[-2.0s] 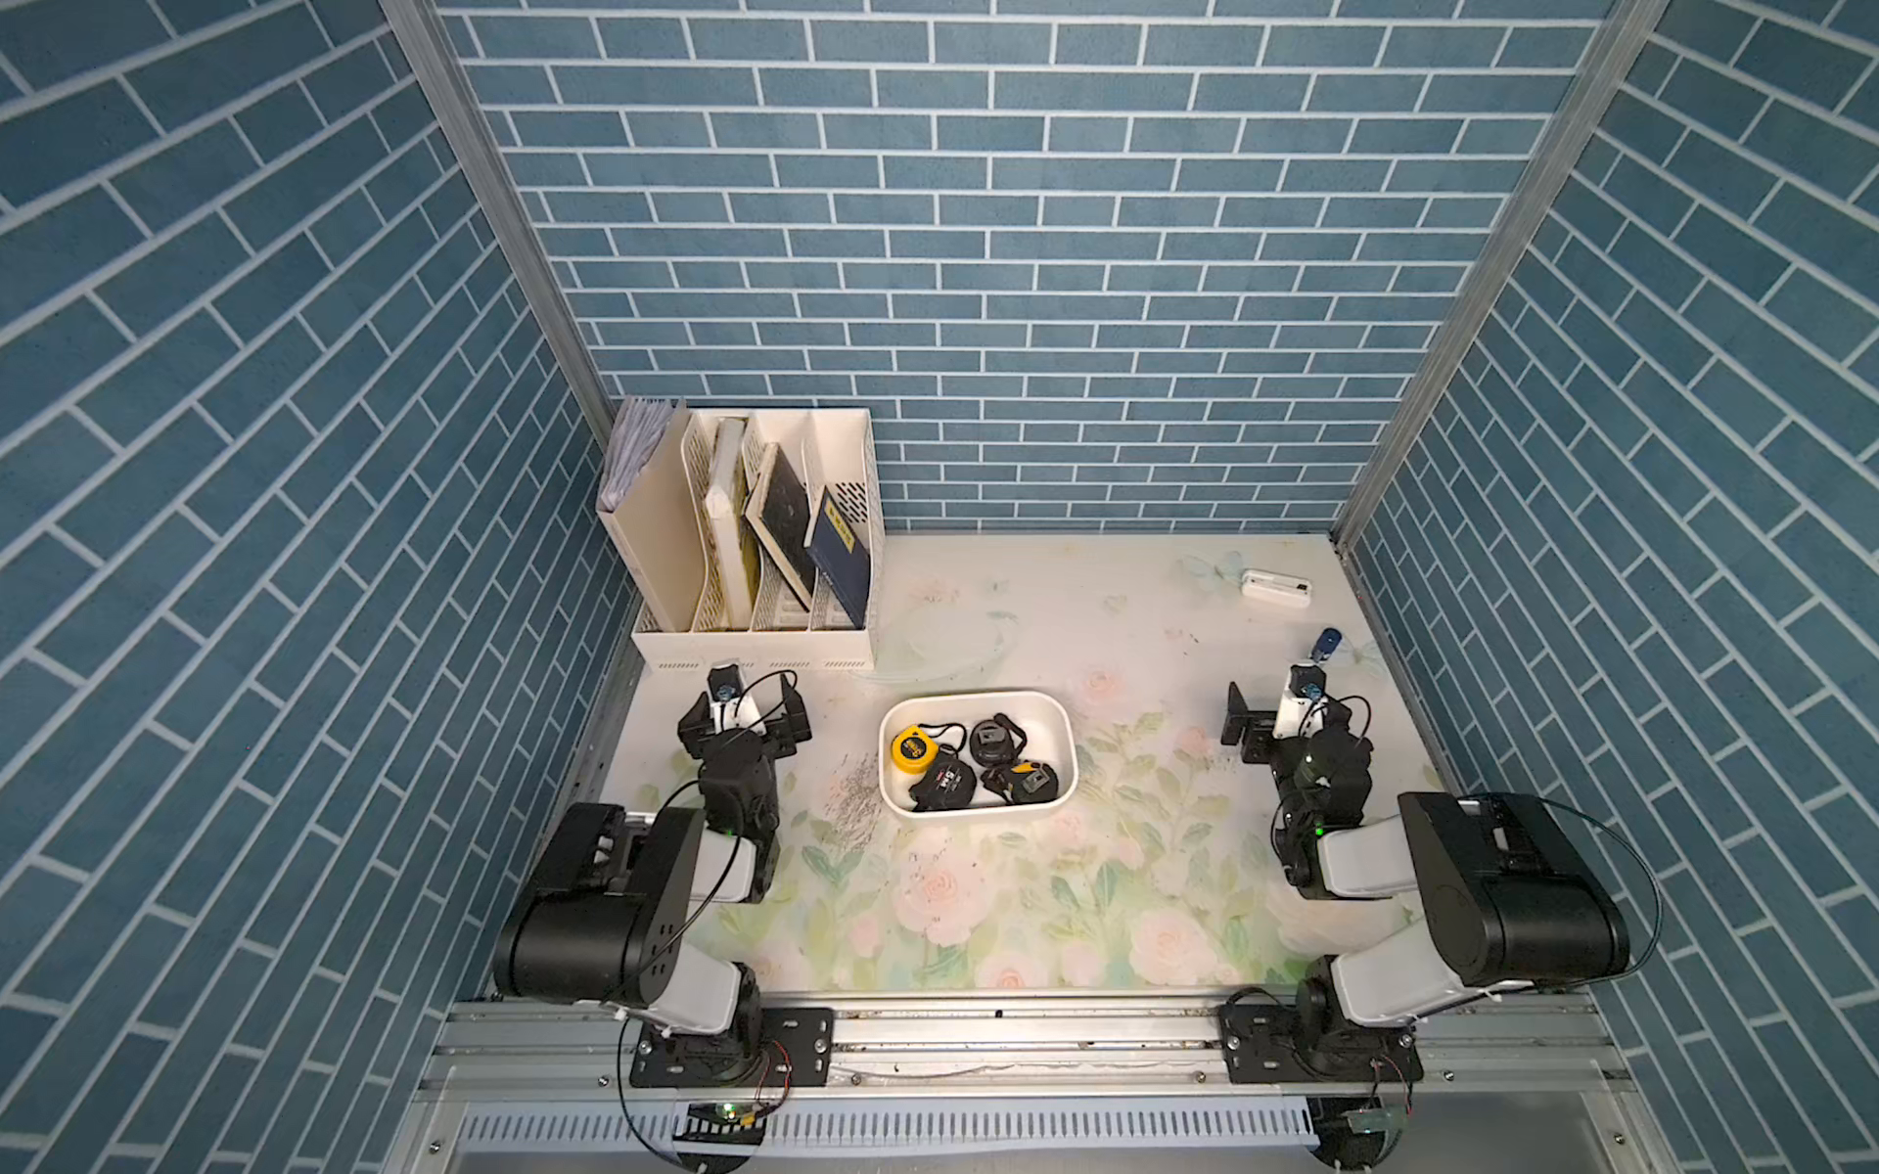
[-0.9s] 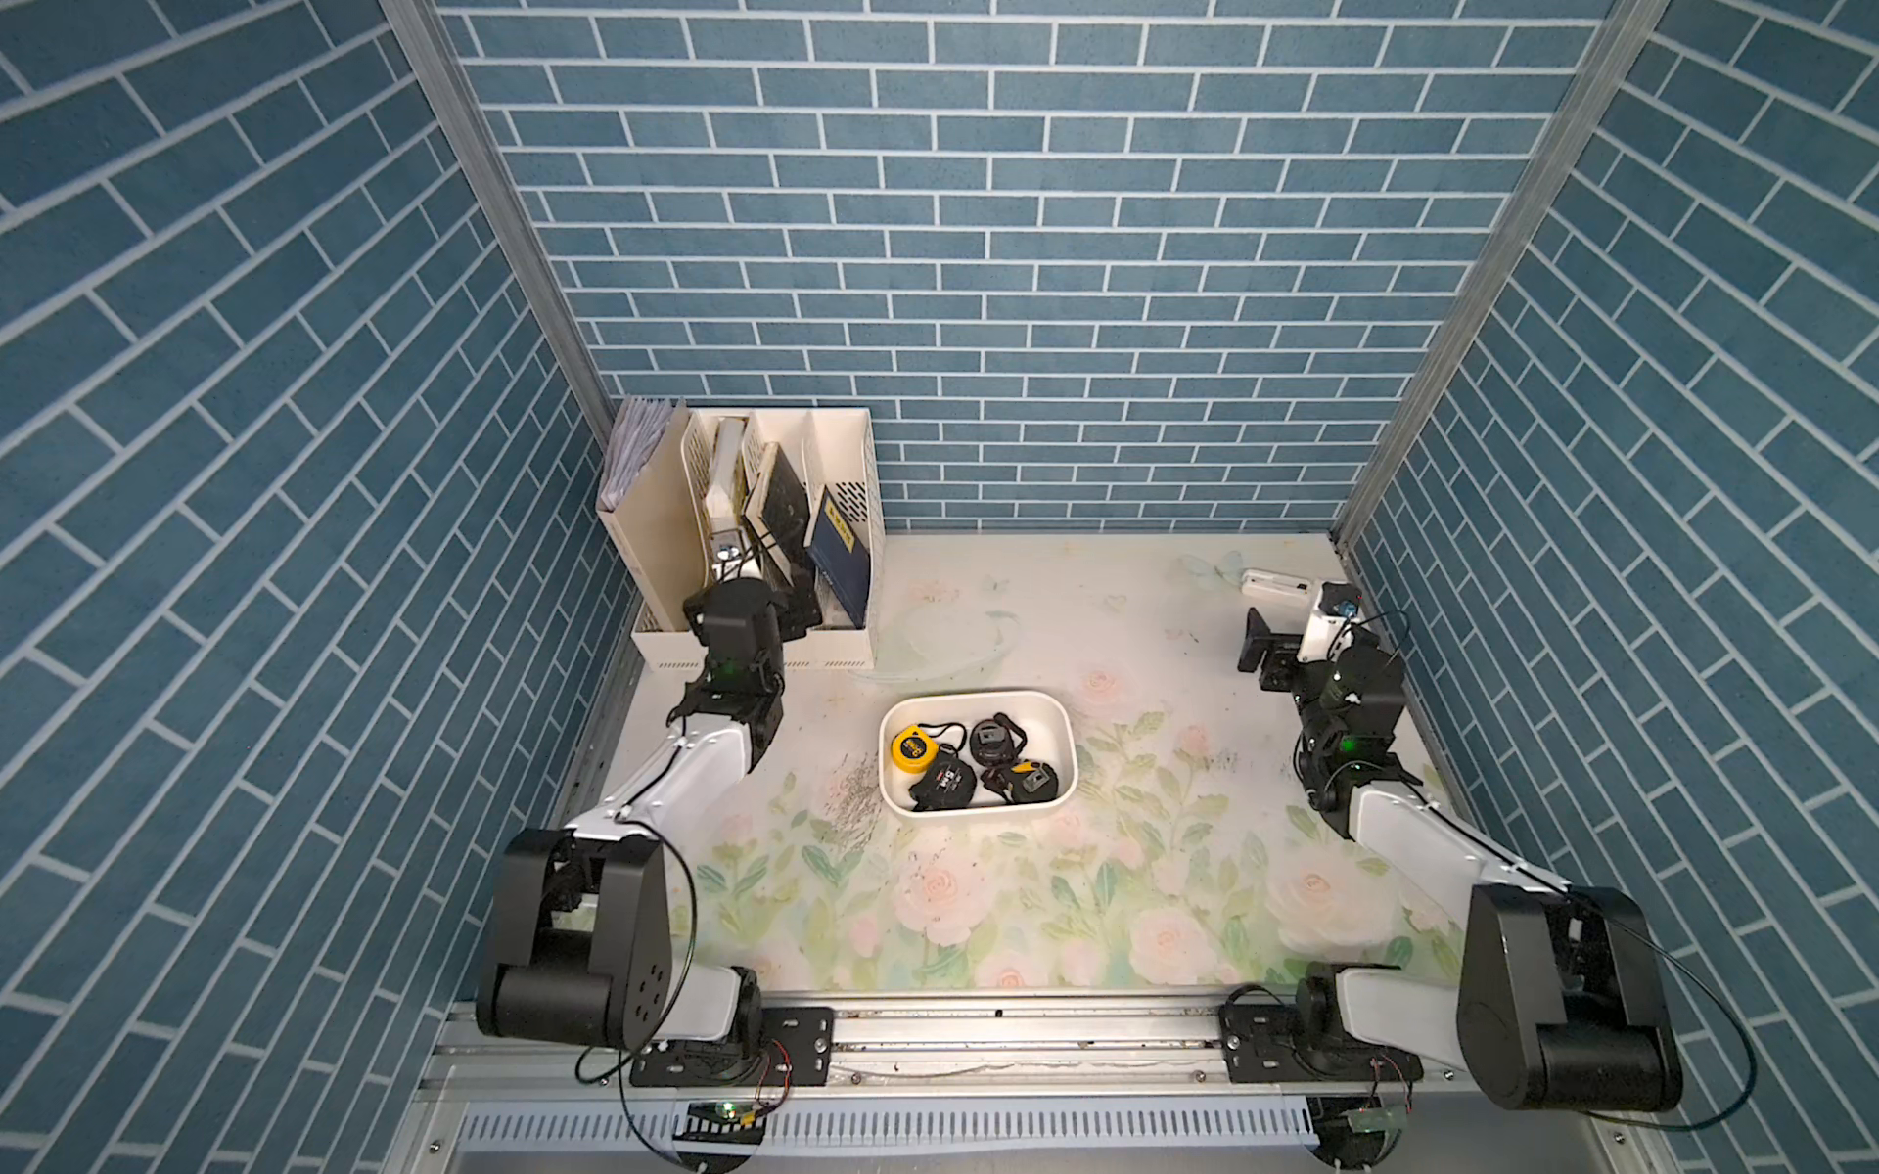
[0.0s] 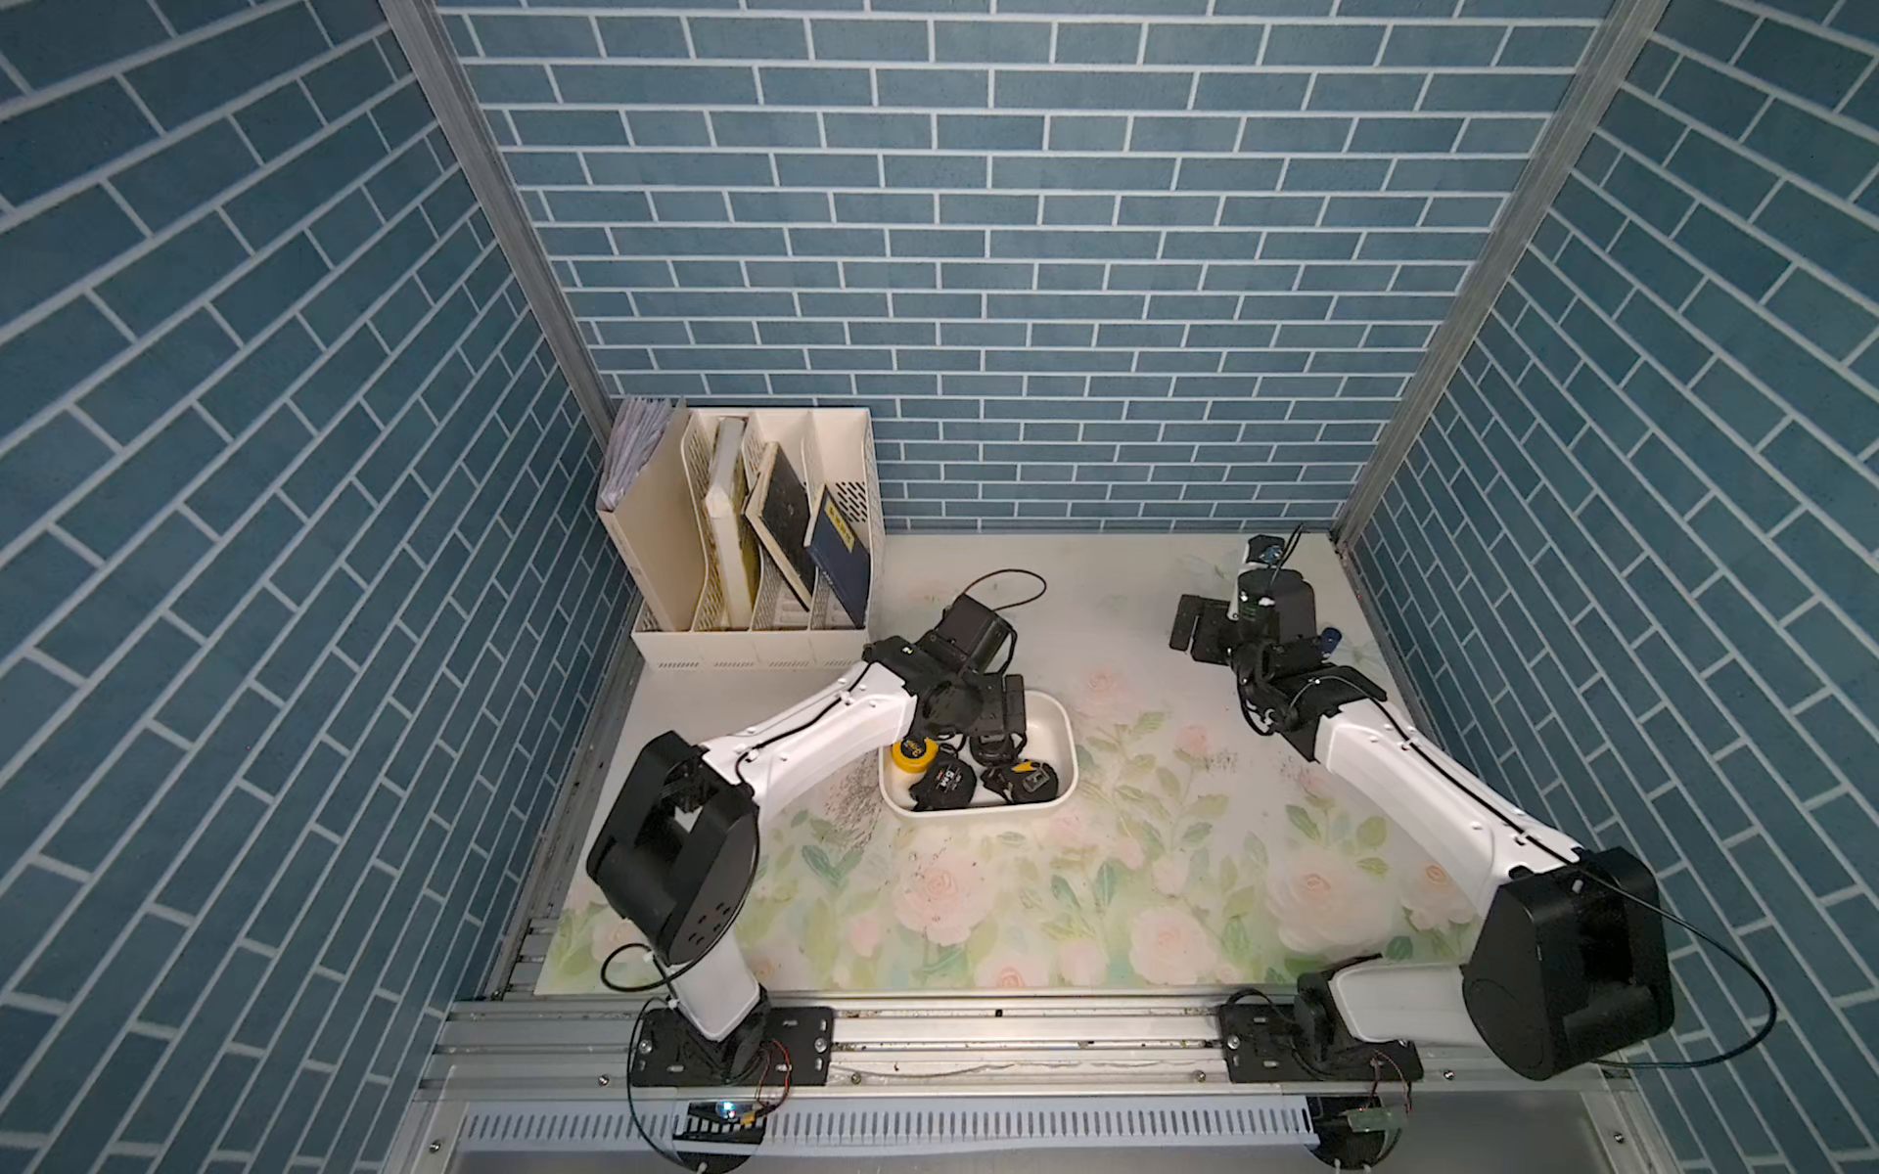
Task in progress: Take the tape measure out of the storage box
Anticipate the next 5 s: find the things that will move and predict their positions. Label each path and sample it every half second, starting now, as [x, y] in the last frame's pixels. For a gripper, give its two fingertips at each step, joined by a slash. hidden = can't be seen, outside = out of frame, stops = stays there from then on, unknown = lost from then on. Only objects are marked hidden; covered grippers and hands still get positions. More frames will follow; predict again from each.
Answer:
round black tape measure: [995, 740] [995, 740] [995, 741] [995, 742] [995, 742] [998, 720] [1014, 638] [1033, 617] [1053, 595] [1068, 580] [1066, 587]
robot's left gripper: [945, 719]/[1017, 714] [968, 731]/[1038, 733] [963, 732]/[1027, 737] [960, 744]/[1017, 749] [970, 750]/[1014, 754] [978, 715]/[1023, 718] [1000, 635]/[1044, 624] [1051, 588]/[1086, 565] [1058, 601]/[1088, 572] [1060, 599]/[1087, 566] [1066, 622]/[1087, 584]
robot's right gripper: [1181, 601]/[1253, 614] [1199, 609]/[1272, 623] [1196, 617]/[1267, 630] [1193, 618]/[1261, 632] [1188, 622]/[1254, 635] [1179, 627]/[1242, 638] [1153, 626]/[1204, 635] [1073, 638]/[1109, 633] [1043, 625]/[1079, 615] [1056, 614]/[1098, 606] [1049, 608]/[1090, 599]

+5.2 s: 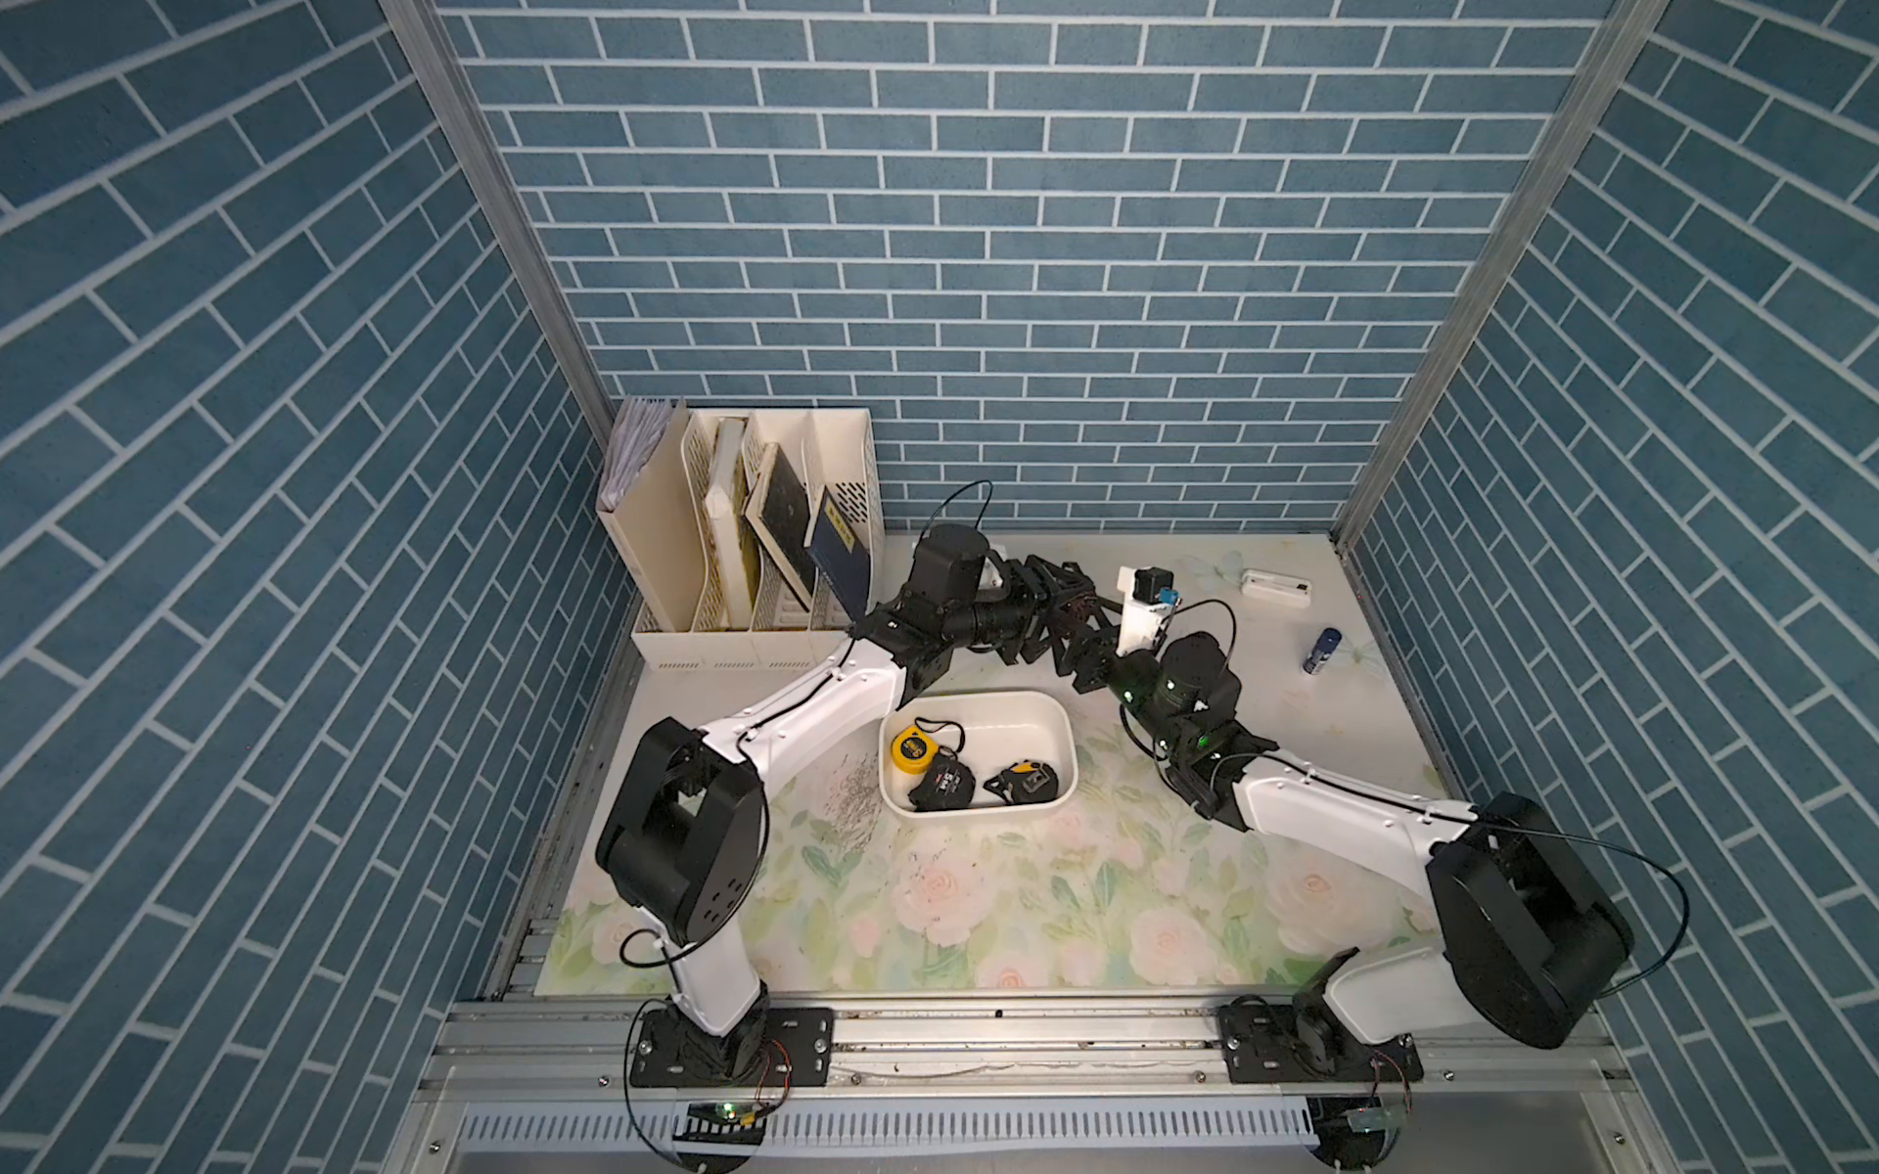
round black tape measure: [1066, 590] [1060, 590] [1058, 588] [1106, 626] hidden [1192, 725] stops
robot's left gripper: [1072, 622]/[1090, 582] [1074, 622]/[1091, 583] [1071, 617]/[1088, 576] [1044, 617]/[1074, 559] [956, 623]/[1014, 586] [925, 627]/[990, 596] [921, 629]/[986, 600] [919, 629]/[985, 600] [904, 673]/[975, 656] [969, 738]/[1041, 751] [982, 764]/[1050, 789]
robot's right gripper: [1048, 608]/[1088, 599] [1050, 589]/[1087, 582] [1053, 581]/[1074, 577] [1091, 600]/[1116, 598] [1168, 684]/[1194, 685] [1206, 720]/[1230, 721] [1206, 724]/[1233, 724] [1176, 724]/[1232, 721] [1144, 703]/[1206, 701] [1187, 638]/[1253, 650] [1185, 654]/[1250, 665]

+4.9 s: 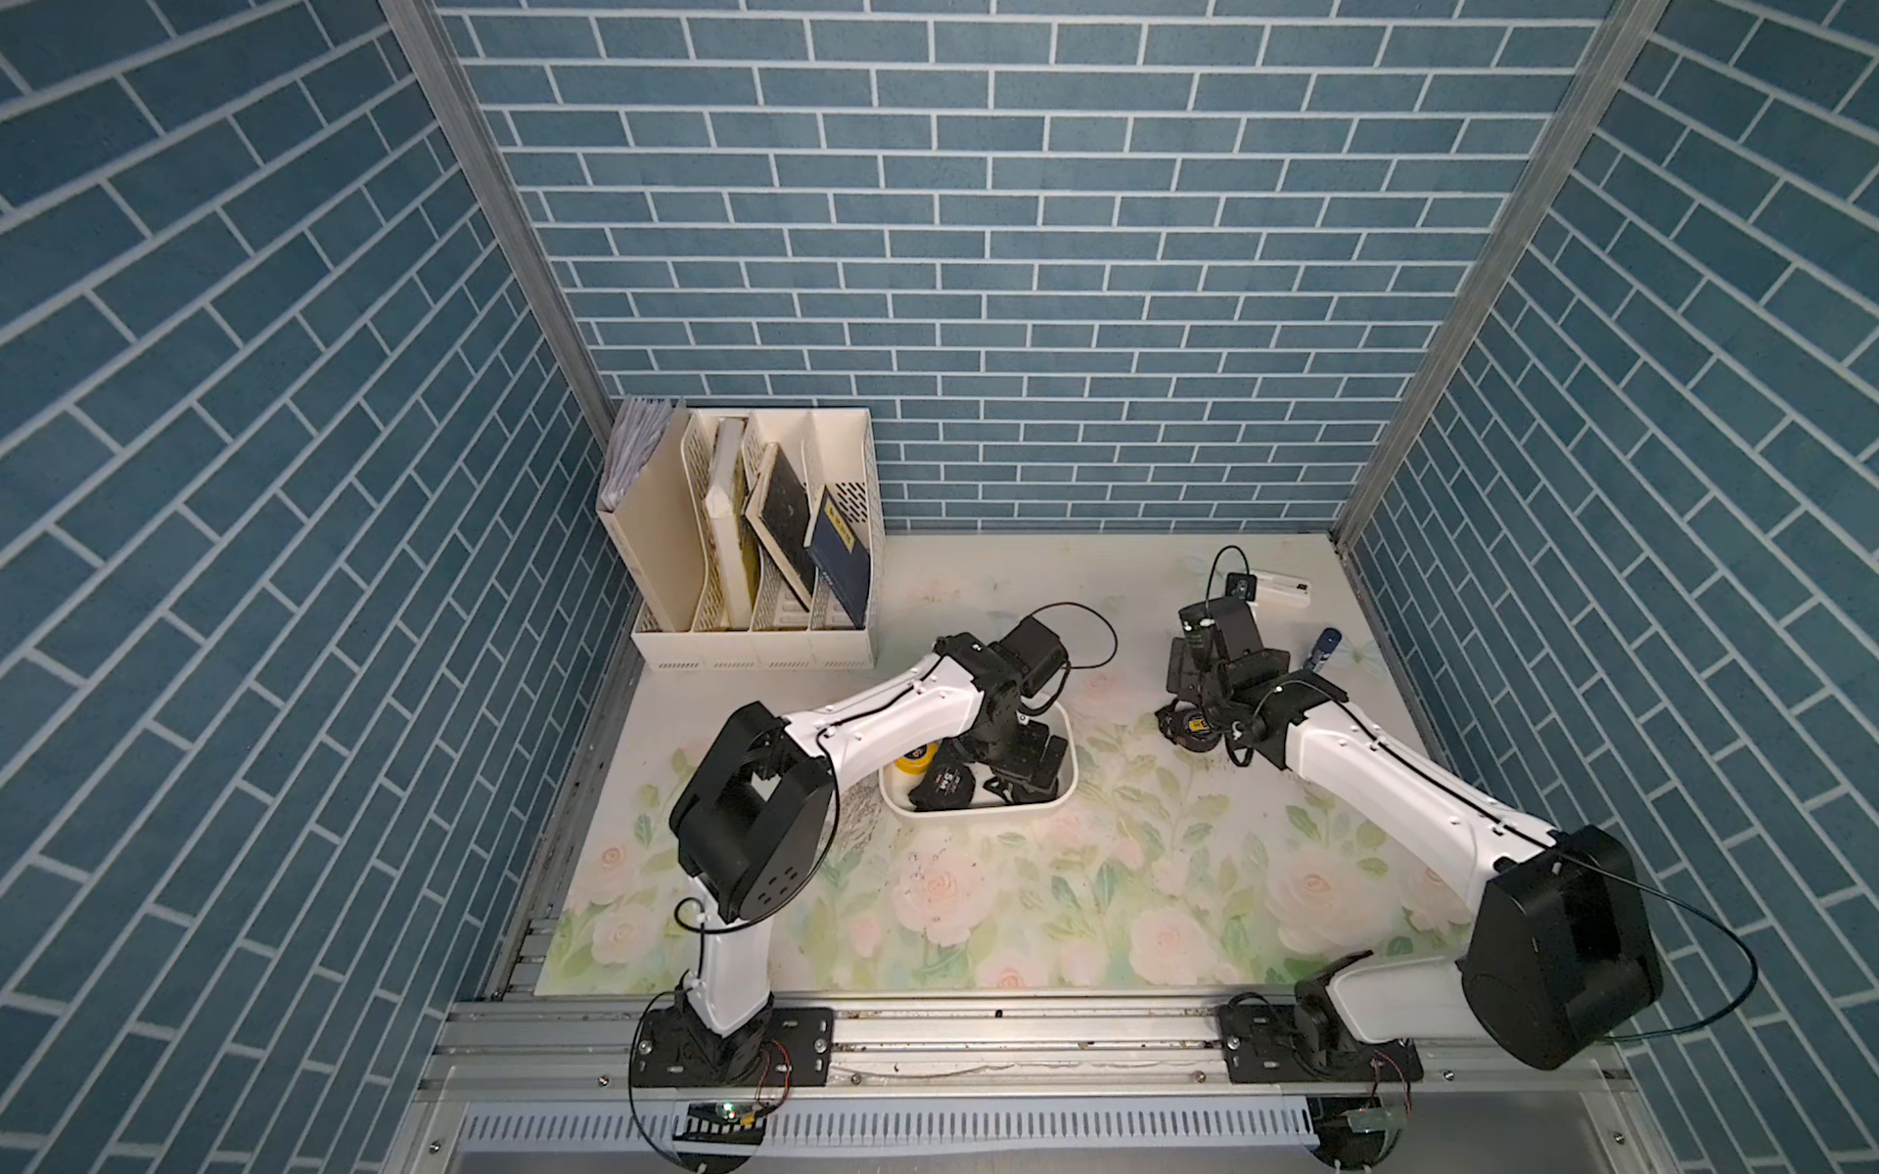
black and yellow tape measure: [1028, 784] [1028, 784] [1028, 784] [1022, 779] [1012, 771] [1003, 656] [1043, 600] [1056, 589] stops
robot's left gripper: [978, 760]/[1047, 783] [992, 764]/[1057, 792] [992, 767]/[1055, 798] [988, 764]/[1049, 796] [992, 763]/[1033, 786] [991, 647]/[1040, 654] [1035, 604]/[1072, 581] [1049, 597]/[1077, 565] stops
robot's right gripper: [1188, 651]/[1253, 663] [1181, 657]/[1246, 668] [1177, 661]/[1241, 671] [1175, 659]/[1238, 669] [1172, 659]/[1235, 669] [1157, 660]/[1214, 670] [1087, 648]/[1125, 645] [1059, 623]/[1091, 613] [1045, 609]/[1073, 599] [1037, 597]/[1059, 589] [1027, 591]/[1058, 579]

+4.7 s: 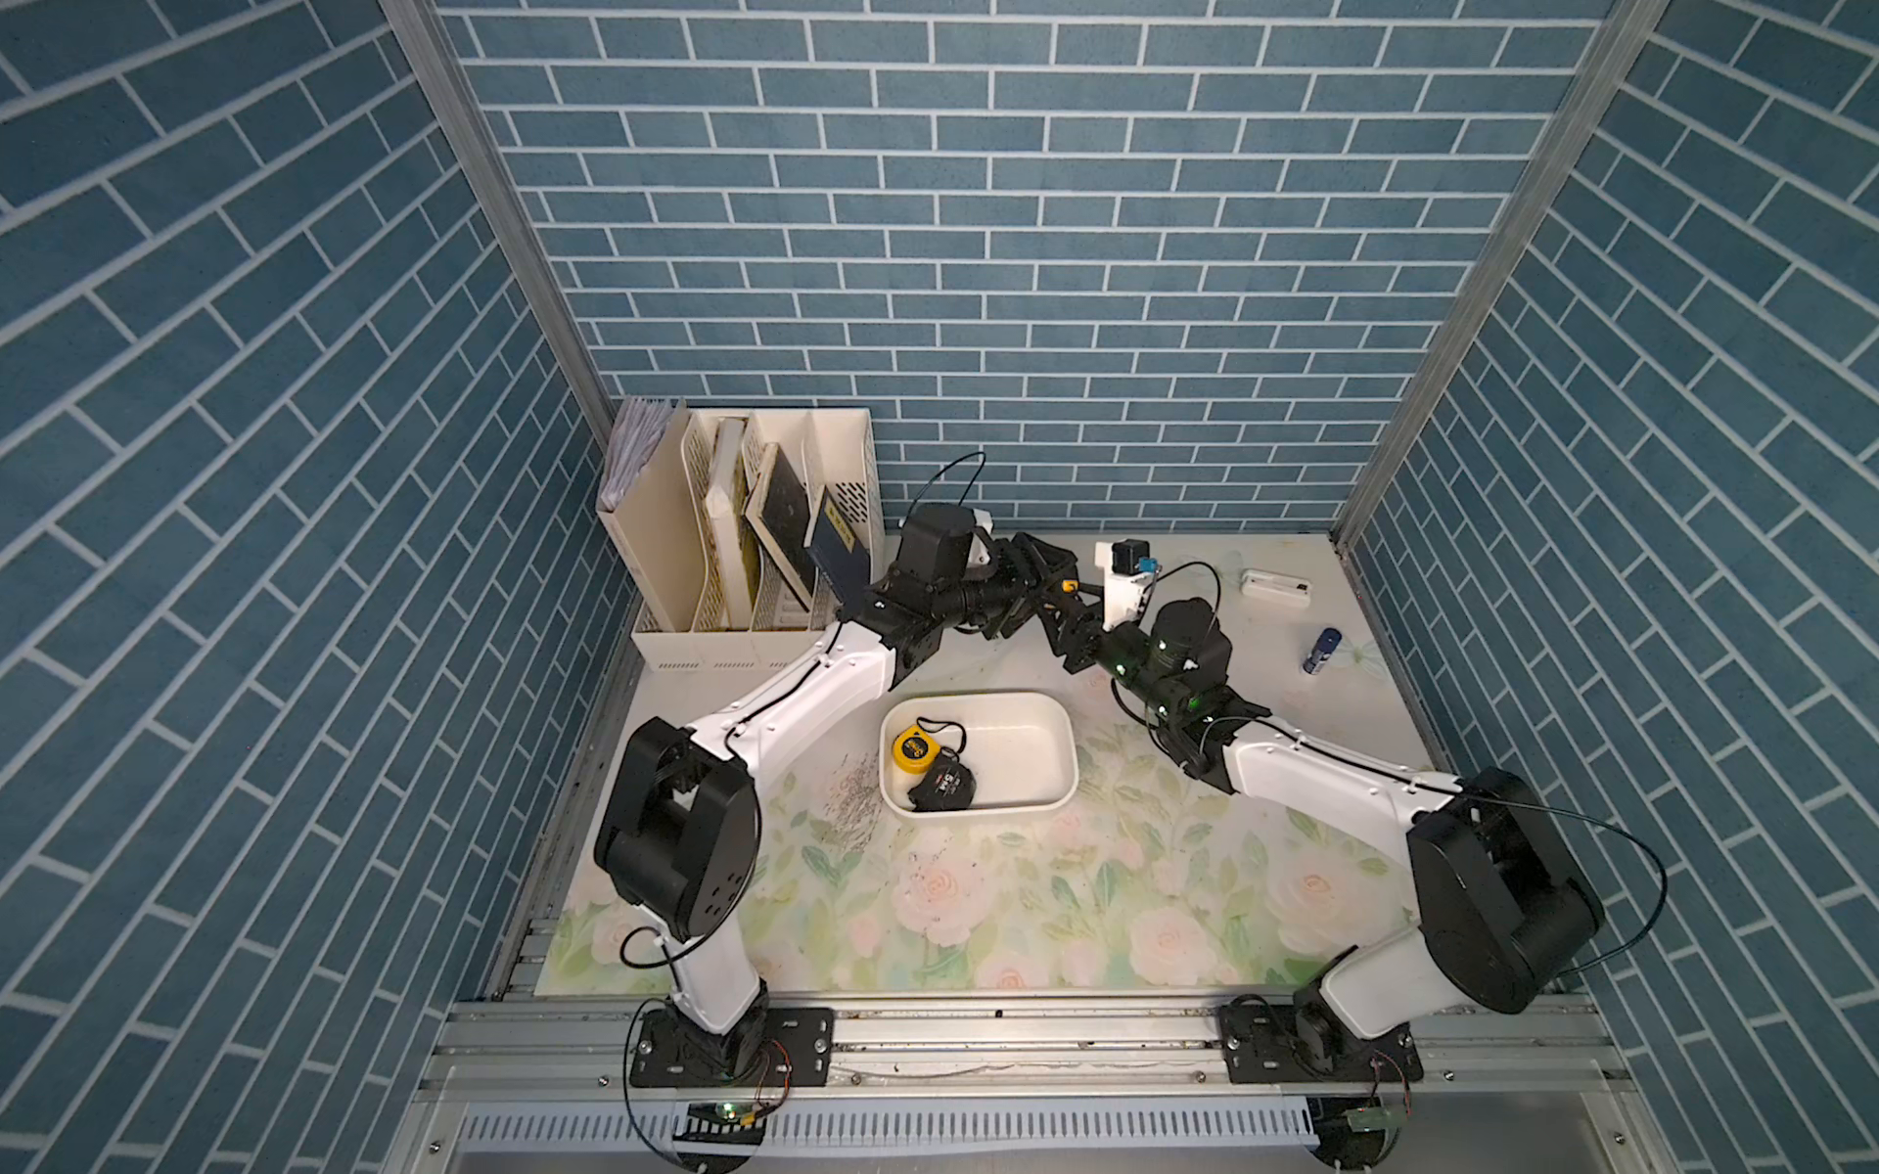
black and yellow tape measure: [1057, 575] [1058, 577] [1060, 578] [1128, 634] [1205, 763] [1219, 816] [1207, 816] [1195, 804] stops
robot's left gripper: [1051, 596]/[1076, 561] [1056, 600]/[1081, 565] [1053, 598]/[1080, 560] [1020, 604]/[1063, 558] [926, 582]/[992, 557] [918, 639]/[991, 633] [906, 640]/[979, 636] [904, 644]/[978, 642] [902, 680]/[976, 690] [902, 766]/[975, 787] [928, 780]/[999, 800]
robot's right gripper: [1034, 592]/[1056, 584] [1030, 589]/[1057, 579] [1035, 584]/[1053, 578] [1098, 604]/[1122, 603] [1216, 747]/[1242, 752] [1222, 813]/[1247, 818] [1201, 805]/[1226, 810] [1172, 797]/[1243, 808] [1145, 701]/[1222, 720] [1139, 669]/[1216, 685] [1141, 677]/[1218, 691]

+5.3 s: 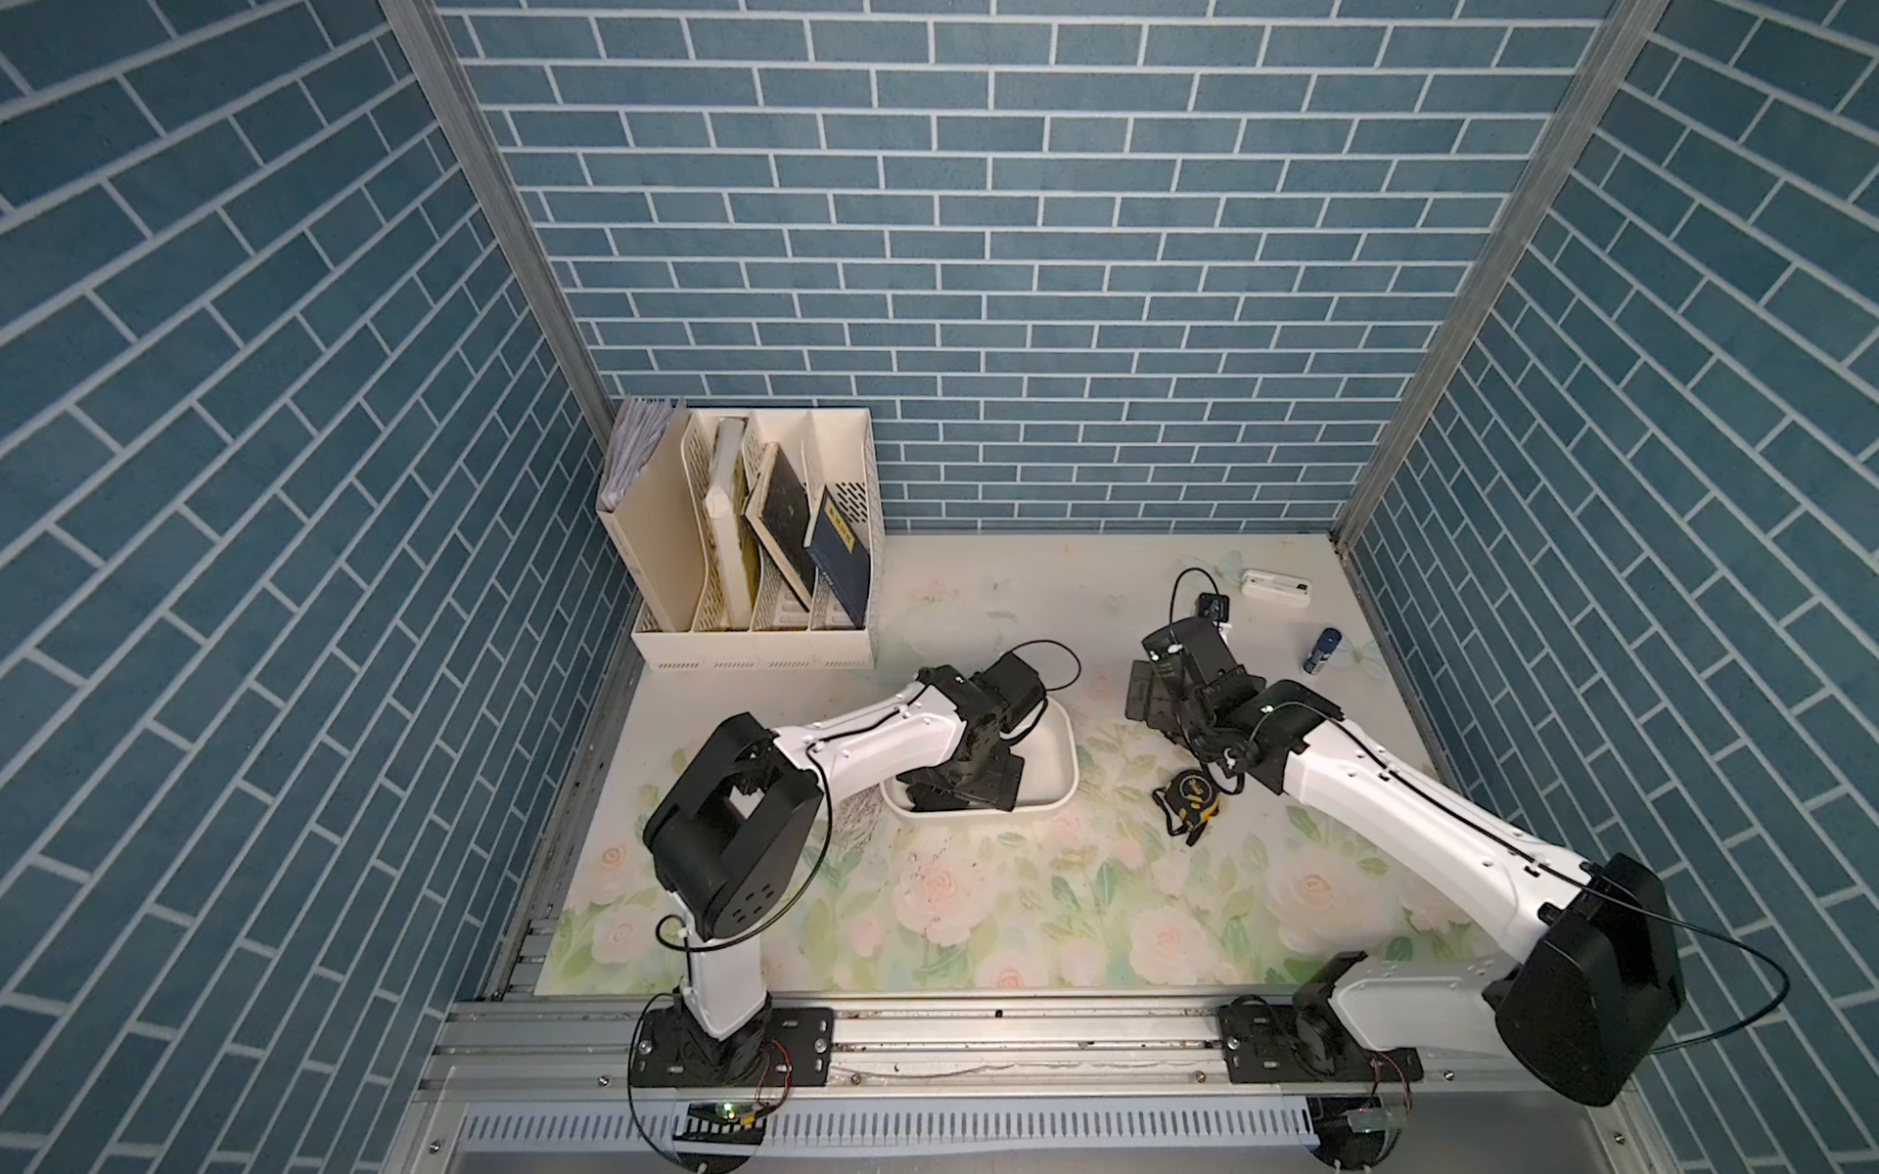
large black tape measure with strap: [945, 784] [945, 784] [951, 775] [998, 707] [1042, 628] [1070, 606] [1074, 600] [1071, 596] [1096, 603] [1164, 628] [1210, 680]
robot's left gripper: [925, 775]/[996, 795] [919, 771]/[988, 791] [931, 779]/[978, 792] [976, 694]/[1026, 702] [1020, 623]/[1065, 607] [1057, 607]/[1092, 579] [1059, 612]/[1092, 582] [1059, 610]/[1092, 580] [1052, 610]/[1085, 580] [1021, 604]/[1065, 565] [989, 608]/[1043, 575]
robot's right gripper: [1141, 677]/[1218, 691] [1139, 681]/[1216, 694] [1139, 682]/[1215, 695] [1137, 684]/[1212, 698] [1135, 664]/[1192, 675] [1083, 650]/[1130, 644] [1062, 620]/[1109, 609] [1052, 604]/[1087, 595] [1049, 599]/[1075, 592] [1146, 606]/[1176, 606] [1202, 664]/[1230, 676]

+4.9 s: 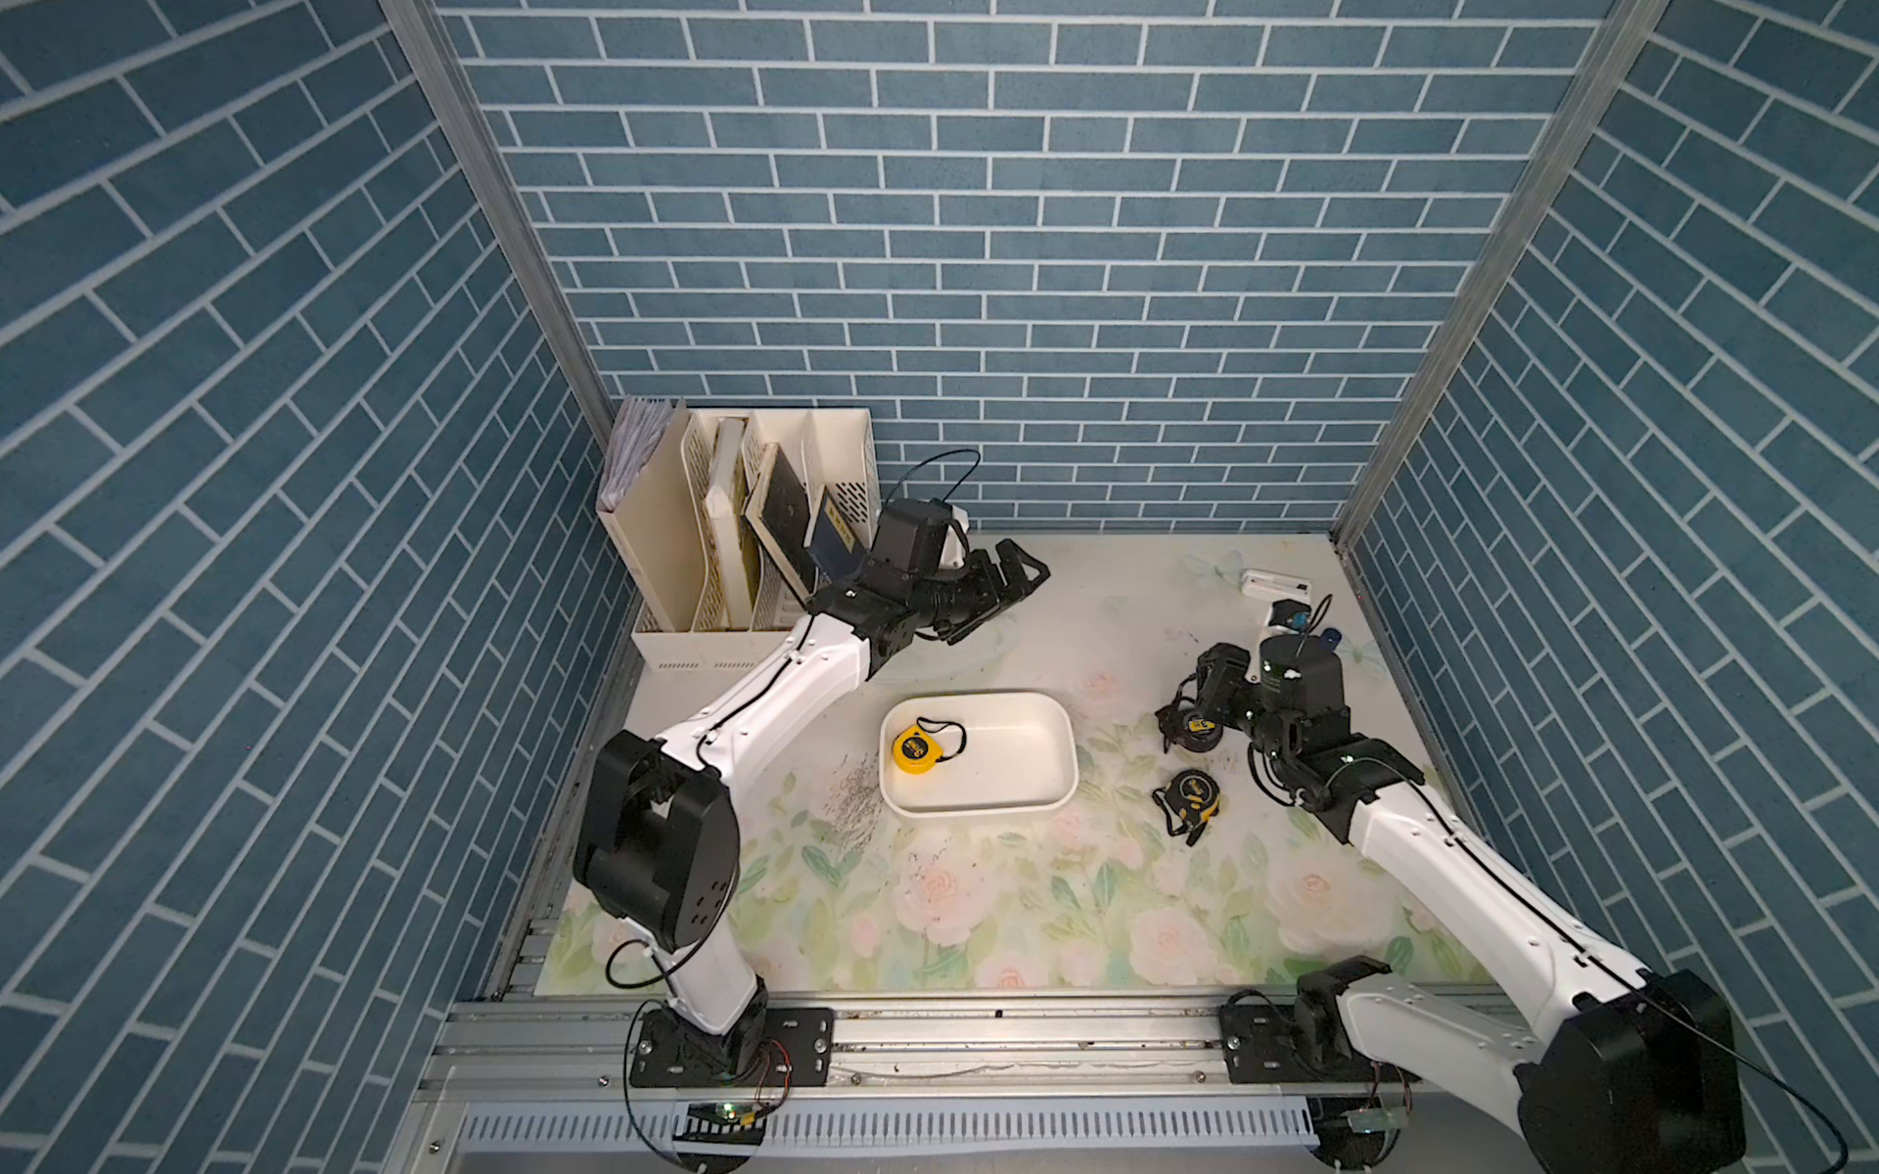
large black tape measure with strap: [1218, 675] [1177, 699] [1144, 723] [1119, 734] stops
robot's left gripper: [995, 606]/[1047, 572] [975, 616]/[1031, 584] [970, 623]/[1027, 591] [969, 623]/[1026, 592] [967, 626]/[1025, 595] [967, 627]/[1025, 596] [962, 633]/[1021, 604] [907, 721]/[976, 701] [915, 732]/[987, 734] [900, 719]/[968, 737] [898, 727]/[965, 750]
robot's right gripper: [1199, 661]/[1228, 671] [1154, 685]/[1177, 699] [1123, 711]/[1142, 728] [1098, 719]/[1118, 734] [1093, 728]/[1112, 743] [1093, 727]/[1126, 752] [1108, 725]/[1148, 750] [1116, 666]/[1157, 688] [1119, 650]/[1160, 669] [1125, 639]/[1166, 659] [1131, 637]/[1172, 657]

